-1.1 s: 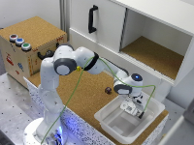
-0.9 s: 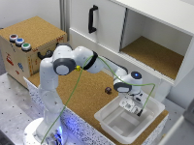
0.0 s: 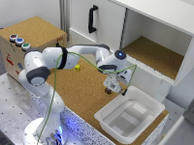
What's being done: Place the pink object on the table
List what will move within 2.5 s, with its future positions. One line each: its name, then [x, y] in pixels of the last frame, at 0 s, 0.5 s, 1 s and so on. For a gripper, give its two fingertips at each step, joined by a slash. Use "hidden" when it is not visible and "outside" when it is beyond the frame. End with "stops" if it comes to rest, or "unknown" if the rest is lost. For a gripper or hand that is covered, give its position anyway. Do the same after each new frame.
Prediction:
gripper: [118, 81]/[114, 78] [105, 77]/[101, 75] [96, 78]/[93, 76] [93, 80]/[90, 79] [97, 78]/[89, 74] [97, 73]/[88, 69]

